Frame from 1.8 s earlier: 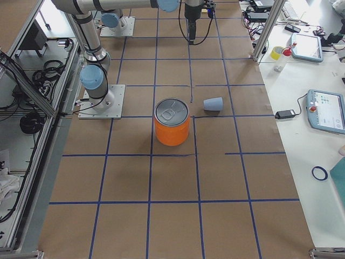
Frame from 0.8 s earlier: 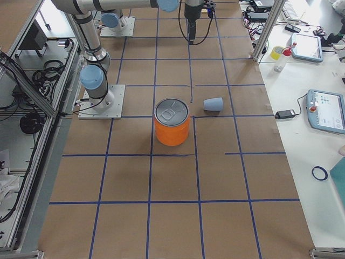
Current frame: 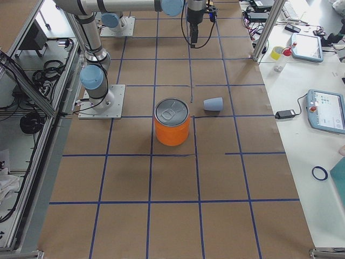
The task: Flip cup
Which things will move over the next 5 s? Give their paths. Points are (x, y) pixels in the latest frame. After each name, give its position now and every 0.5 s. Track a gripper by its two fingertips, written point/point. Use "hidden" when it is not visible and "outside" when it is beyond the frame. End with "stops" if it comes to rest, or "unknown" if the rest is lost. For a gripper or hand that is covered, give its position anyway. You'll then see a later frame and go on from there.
robot's right gripper: (192, 38)/(193, 49) (202, 62)/(203, 73) (205, 85)/(207, 96) (206, 93)/(209, 104) (207, 98)/(210, 108) (210, 99)/(213, 110) (213, 101)/(214, 111) (214, 102)/(215, 106) (213, 99)/(213, 99) (214, 97)/(215, 98) (216, 97)/(219, 102)

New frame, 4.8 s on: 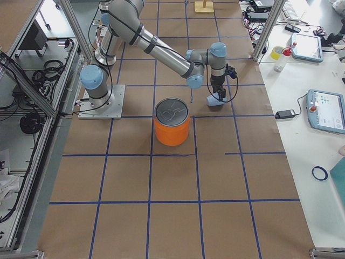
light blue cup: (216, 100) (215, 97) (214, 94) (212, 91) (209, 77) (206, 63) (204, 57) (202, 51) stops
robot's right gripper: (217, 96)/(219, 100) (215, 99)/(218, 103) (217, 101)/(219, 103) (213, 93)/(215, 94) (208, 78)/(211, 79) (205, 66)/(208, 66) (204, 54)/(207, 54) (202, 51)/(204, 51) (200, 51)/(202, 51) (194, 51)/(206, 50) (197, 48)/(209, 47)

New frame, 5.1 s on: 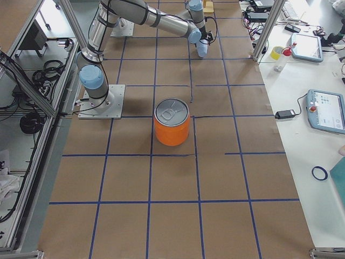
robot's left gripper: outside outside outside outside outside (193, 9)/(194, 12) (200, 24)/(202, 24) (202, 35)/(204, 34) (201, 40)/(204, 38) (199, 43)/(202, 41) (199, 46)/(200, 45)
robot's right gripper: (197, 47)/(209, 46) (200, 42)/(214, 41) (202, 42)/(216, 44) (199, 46)/(210, 53) (198, 43)/(200, 52) (196, 40)/(196, 51) stops

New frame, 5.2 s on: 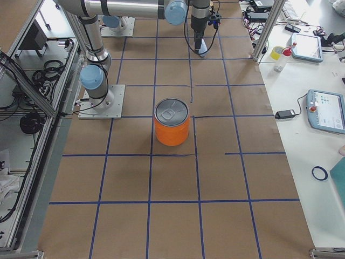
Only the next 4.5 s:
light blue cup: (202, 47) (201, 41) hidden hidden hidden hidden (204, 23) stops
robot's left gripper: (199, 45)/(200, 45) (201, 40)/(201, 40) (202, 30)/(202, 30) (203, 21)/(203, 21) (205, 21)/(205, 22) (205, 21)/(205, 22) (204, 22)/(204, 24) (208, 7)/(208, 13) outside outside

